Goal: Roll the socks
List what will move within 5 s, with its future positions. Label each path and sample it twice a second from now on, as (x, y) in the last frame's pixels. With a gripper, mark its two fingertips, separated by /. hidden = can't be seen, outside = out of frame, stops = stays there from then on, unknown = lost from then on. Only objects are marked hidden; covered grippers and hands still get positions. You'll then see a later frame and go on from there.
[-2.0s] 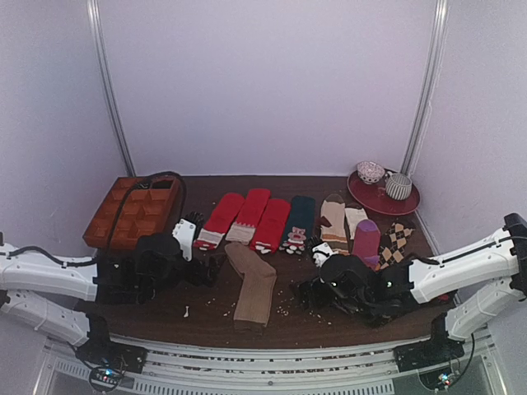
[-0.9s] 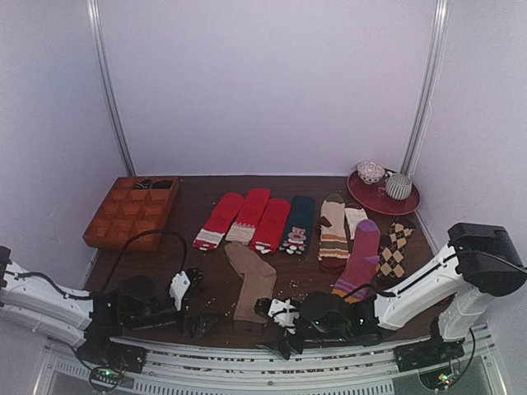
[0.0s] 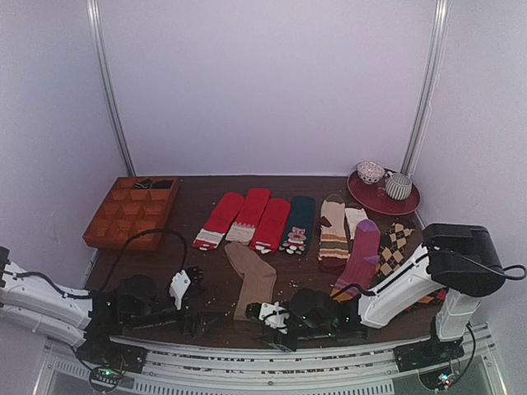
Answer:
left gripper: (226, 313)/(221, 316) (225, 313)/(219, 317) (225, 311)/(220, 314) (233, 319)/(227, 323) (238, 326)/(240, 332) (243, 332)/(249, 340) (245, 333)/(250, 341) (247, 331)/(251, 339) (250, 328)/(253, 333) (253, 324)/(254, 328) (257, 323)/(257, 327)
right gripper: (256, 328)/(256, 338) (253, 329)/(253, 335) (256, 324)/(256, 329) (259, 326)/(259, 330) (260, 327)/(261, 331) (260, 327)/(261, 331) (260, 327)/(261, 331) (260, 327)/(261, 331) (262, 324)/(263, 329) (265, 318)/(268, 323) (271, 314)/(273, 320)

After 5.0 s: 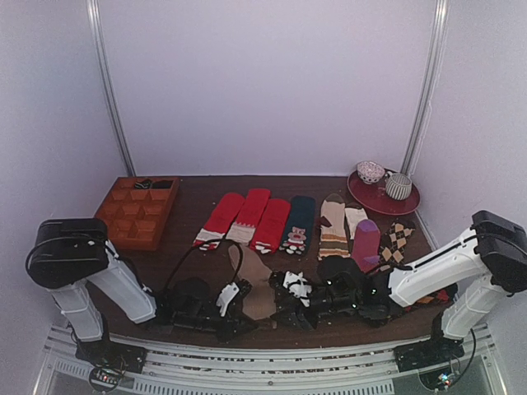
right gripper: (271, 314)/(273, 320) (267, 324)/(267, 332) (270, 317)/(275, 328) (279, 312)/(286, 324) (276, 317)/(280, 332) (271, 320)/(274, 331) (270, 322)/(273, 332) (273, 323)/(277, 333) (277, 323)/(282, 333) (269, 322)/(273, 332) (275, 318)/(281, 326)

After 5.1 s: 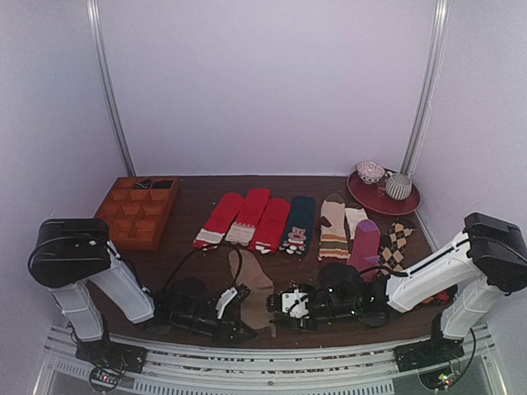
right gripper: (276, 318)/(282, 325) (268, 329)/(272, 339) (262, 333)/(267, 342) (265, 334)/(270, 343) (270, 331)/(275, 340) (272, 326)/(277, 338) (267, 321)/(271, 334) (267, 321)/(271, 333) (271, 323)/(276, 334) (264, 329)/(269, 339) (268, 329)/(273, 337)

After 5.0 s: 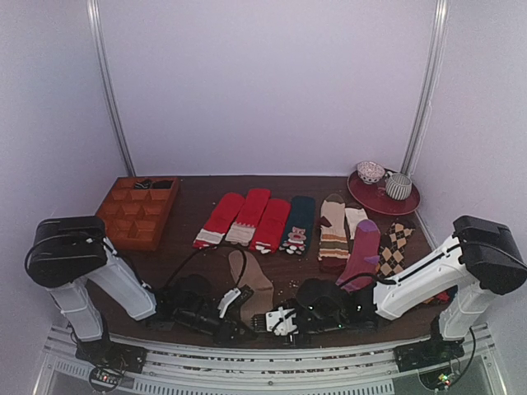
left gripper: (258, 334)/(256, 337) (257, 335)/(255, 338) (243, 331)/(240, 335) (239, 330)/(236, 334) (237, 327)/(235, 331) (242, 323)/(239, 326) stops
right gripper: (268, 329)/(273, 337) (268, 330)/(273, 337) (267, 327)/(273, 333) (261, 323)/(266, 331) (253, 323)/(258, 330) (257, 323)/(262, 329) (262, 323)/(266, 328) (257, 323)/(260, 328) stops

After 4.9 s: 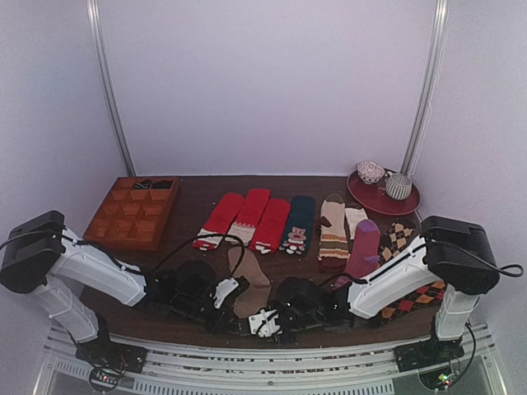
brown ribbed socks: (249, 289) (249, 289) (253, 291) (253, 291) (254, 291) (254, 291) (260, 289) (262, 289) (263, 290) (263, 287) (263, 283)
left gripper: (245, 324)/(242, 328) (245, 323)/(241, 332) (237, 306)/(233, 315) (251, 323)/(248, 334) (256, 327)/(254, 338) (253, 328)/(253, 333) (270, 325)/(268, 329) (270, 326)/(268, 330) (270, 326)/(268, 330) (266, 323)/(262, 329) (246, 314)/(239, 323)
right gripper: (254, 325)/(258, 330) (254, 327)/(257, 331) (257, 329)/(259, 332) (258, 329)/(260, 332) (258, 328)/(260, 332) (258, 328)/(260, 332) (273, 325)/(275, 329) (280, 323)/(283, 330) (281, 324)/(282, 332) (276, 322)/(278, 327) (272, 314)/(275, 317)

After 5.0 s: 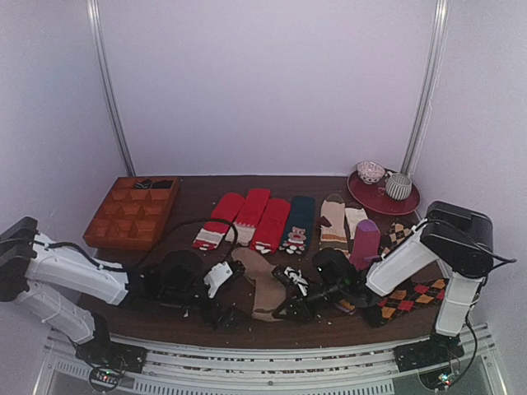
left gripper: (245, 313)/(237, 323) (255, 308)/(252, 316) (264, 311)/(265, 322) (267, 312)/(268, 321) (268, 313)/(268, 319) (260, 315)/(259, 318) (258, 316)/(257, 320) (259, 317)/(258, 320) (259, 317)/(258, 320) (258, 317)/(256, 321) (243, 318)/(236, 326)
right gripper: (272, 314)/(274, 317) (273, 313)/(275, 316) (273, 313)/(276, 316) (274, 313)/(276, 316) (274, 313)/(277, 317) (280, 302)/(283, 307) (281, 312)/(285, 320) (273, 317)/(278, 328) (265, 313)/(270, 323) (266, 316)/(270, 324) (267, 313)/(268, 320)

